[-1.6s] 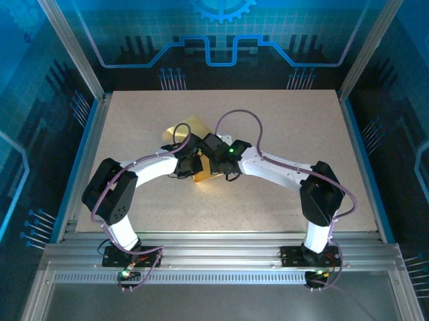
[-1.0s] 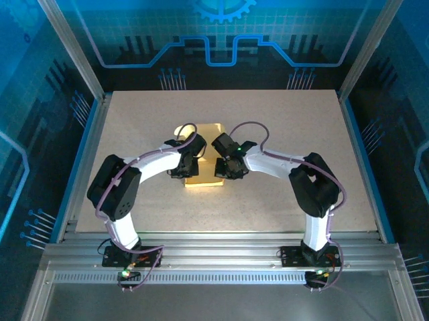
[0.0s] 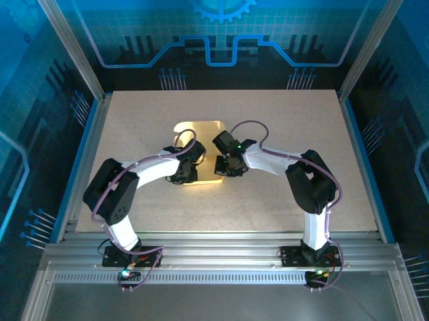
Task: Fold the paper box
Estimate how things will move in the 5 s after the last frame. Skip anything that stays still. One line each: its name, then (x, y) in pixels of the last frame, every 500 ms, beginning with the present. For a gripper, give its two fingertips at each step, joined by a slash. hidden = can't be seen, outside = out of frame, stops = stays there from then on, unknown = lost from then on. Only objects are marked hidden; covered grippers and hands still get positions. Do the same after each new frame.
yellow paper box: (201, 152) (206, 150) (211, 148) (216, 147) (219, 148) (222, 148) (223, 147) (223, 147) (224, 147) (224, 146) (220, 147)
robot's left gripper: (182, 179)/(187, 179) (181, 168)/(194, 165) (180, 169)/(191, 164) (197, 164)/(201, 160) (201, 167)/(204, 165) (205, 165)/(207, 164) (204, 164)/(206, 164) (207, 164)/(209, 164) (207, 165)/(210, 165) (206, 169)/(207, 169) (197, 170)/(198, 170)
robot's right gripper: (223, 173)/(223, 173) (232, 169)/(232, 169) (237, 170)/(237, 170) (237, 170)/(237, 170) (238, 171)/(238, 171) (240, 171)/(240, 171) (240, 171)/(240, 171) (240, 171)/(241, 171) (241, 171)/(241, 171) (241, 170)/(241, 170) (235, 169)/(235, 169)

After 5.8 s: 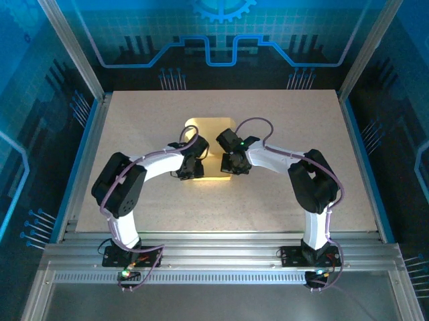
yellow paper box: (211, 148) (212, 147) (212, 147) (210, 144) (214, 145) (222, 148) (221, 147) (218, 141) (214, 135) (211, 133) (209, 138)
robot's left gripper: (188, 176)/(197, 175) (183, 176)/(195, 172) (185, 174)/(199, 170) (186, 171)/(199, 167) (184, 173)/(196, 168) (169, 174)/(180, 167) (168, 177)/(179, 170) (166, 178)/(177, 170) (166, 181)/(176, 172) (204, 161)/(209, 157) (208, 156)/(211, 153)
robot's right gripper: (231, 170)/(231, 170) (231, 170)/(231, 170) (228, 167)/(236, 168) (230, 164)/(230, 164) (235, 164)/(235, 164) (245, 165)/(247, 163) (243, 165)/(246, 164) (244, 163)/(244, 163) (235, 147)/(235, 147) (224, 149)/(224, 149) (220, 150)/(220, 150)

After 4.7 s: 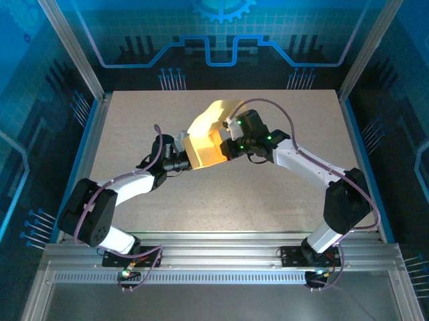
yellow paper box: (212, 134) (208, 141) (208, 140) (213, 140) (219, 140) (222, 143) (233, 153) stops
robot's left gripper: (207, 156)/(210, 153) (208, 156)/(211, 153) (210, 157)/(214, 154) (208, 153)/(212, 150) (213, 153)/(217, 149) (202, 158)/(206, 153) (189, 163)/(195, 159) (186, 167)/(193, 163) (184, 168)/(191, 164) (183, 167)/(190, 162) (190, 143)/(204, 145)
robot's right gripper: (222, 149)/(222, 149) (219, 150)/(219, 150) (221, 150)/(221, 150) (230, 148)/(230, 148) (230, 149)/(230, 149) (241, 146)/(241, 146) (259, 173)/(259, 173) (259, 169)/(259, 169) (254, 174)/(259, 173) (249, 169)/(263, 167) (254, 147)/(269, 142)

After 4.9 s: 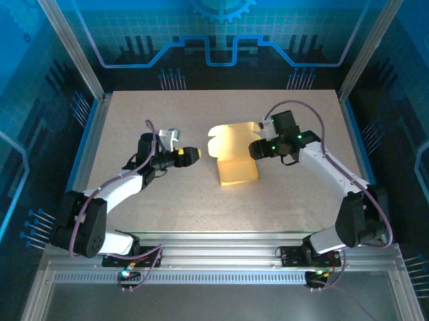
robot's left gripper: (187, 152)/(200, 152) (201, 122)/(215, 129) (208, 132)/(219, 137) (208, 132)/(219, 136) (208, 132)/(219, 136) (208, 132)/(219, 136) (214, 140)/(219, 143) (212, 142)/(217, 145) (215, 144)/(215, 144) (217, 136)/(217, 136) (214, 133)/(214, 133)
robot's right gripper: (253, 151)/(270, 147) (255, 137)/(266, 128) (251, 137)/(254, 131) (252, 139)/(254, 136) (254, 141)/(255, 139) (256, 140)/(256, 140) (256, 140)/(256, 140) (256, 140)/(256, 140) (256, 140)/(256, 139) (258, 135)/(258, 135) (254, 138)/(254, 138)

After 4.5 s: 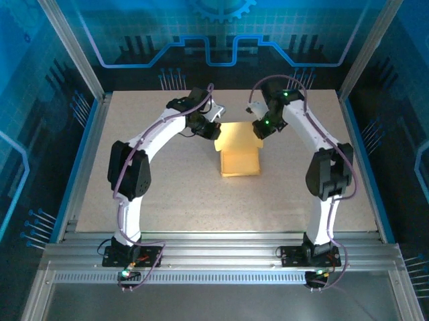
yellow paper box: (239, 148) (238, 149) (236, 150) (235, 152) (234, 155) (234, 158) stops
robot's left gripper: (217, 136)/(217, 136) (214, 133)/(214, 133) (215, 136)/(215, 136) (216, 139)/(216, 139) (217, 142)/(217, 142) (216, 148)/(216, 148) (217, 150)/(217, 150) (215, 159)/(215, 159) (215, 164)/(215, 164) stops
robot's right gripper: (258, 135)/(258, 135) (254, 138)/(254, 138) (253, 137)/(253, 137) (254, 142)/(254, 142) (254, 145)/(254, 145) (253, 149)/(253, 149) (253, 151)/(254, 151) (252, 158)/(252, 158) (251, 163)/(252, 163) (252, 168)/(252, 168) (251, 169)/(256, 169)

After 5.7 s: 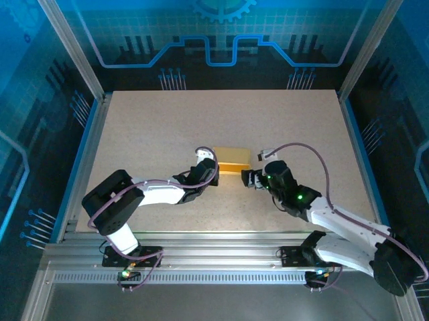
yellow paper box: (232, 161) (232, 161) (232, 160) (232, 159) (232, 160) (232, 160) (231, 160) (231, 160) (229, 160) (226, 161) (223, 162)
robot's left gripper: (211, 167)/(211, 167) (211, 167)/(211, 167) (211, 168)/(212, 168) (208, 173)/(222, 177) (213, 184)/(229, 196) (204, 178)/(219, 184) (208, 161)/(217, 159) (208, 161)/(214, 159) (209, 162)/(213, 160) (206, 163)/(209, 161) (202, 164)/(205, 162)
robot's right gripper: (246, 169)/(265, 165) (244, 141)/(260, 144) (239, 158)/(254, 163) (240, 158)/(254, 163) (241, 160)/(254, 165) (240, 158)/(252, 162) (241, 158)/(251, 161) (239, 158)/(252, 161) (244, 153)/(255, 158) (239, 155)/(249, 161) (238, 155)/(247, 160)

